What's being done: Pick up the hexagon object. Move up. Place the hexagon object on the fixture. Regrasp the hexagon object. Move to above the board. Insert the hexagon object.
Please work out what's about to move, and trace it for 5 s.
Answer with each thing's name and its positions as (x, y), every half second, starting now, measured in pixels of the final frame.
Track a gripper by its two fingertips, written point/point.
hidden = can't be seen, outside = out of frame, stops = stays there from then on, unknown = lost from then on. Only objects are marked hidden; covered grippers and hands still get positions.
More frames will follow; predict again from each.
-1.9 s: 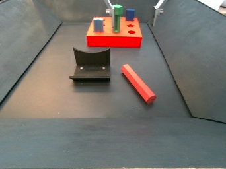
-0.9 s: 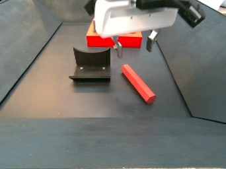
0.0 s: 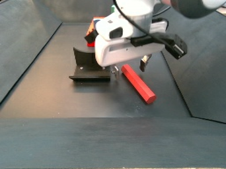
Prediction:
red hexagonal bar: (138, 84) (139, 84) (140, 84) (140, 82) (142, 70) (145, 57) (147, 42) (138, 33) (118, 32) (100, 33) (88, 27)
gripper: (118, 78)/(140, 71) (125, 77)/(134, 74) (125, 77)/(135, 74) (123, 77)/(133, 74) (125, 66)/(135, 63) (125, 51)/(136, 48) (127, 34)/(139, 32) (122, 25)/(135, 24) (106, 27)/(118, 27) (94, 28)/(106, 29) (82, 23)/(95, 24)

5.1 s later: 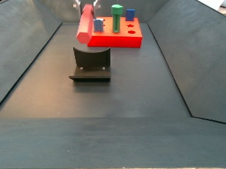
red hexagonal bar: (86, 24) (91, 23) (94, 23) (94, 24) (94, 40) (94, 47) (93, 51) (93, 53) stops
gripper: (82, 18)/(94, 19) (86, 13)/(99, 13) (87, 11)/(99, 10) (87, 9)/(100, 9) (88, 25)/(100, 25) (88, 41)/(99, 41) (79, 32)/(105, 31) (76, 12)/(105, 11) outside stops

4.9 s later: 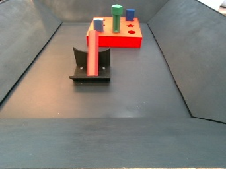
red hexagonal bar: (93, 53) (93, 53) (93, 53) (93, 53) (93, 53) (93, 53) (93, 53) (92, 51) (91, 43) (88, 24) (86, 6)
gripper: outside outside outside outside outside (76, 9)/(105, 6) (79, 31)/(105, 28) (85, 44)/(100, 42) (84, 32)/(96, 32) (81, 12)/(95, 12) outside

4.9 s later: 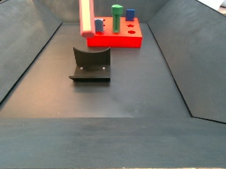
red hexagonal bar: (87, 8) (86, 1) hidden hidden hidden hidden hidden hidden (132, 14) (133, 17) (134, 16)
gripper: outside outside outside outside outside outside outside outside (126, 1)/(135, 1) (128, 2)/(137, 3) (129, 1)/(138, 2)

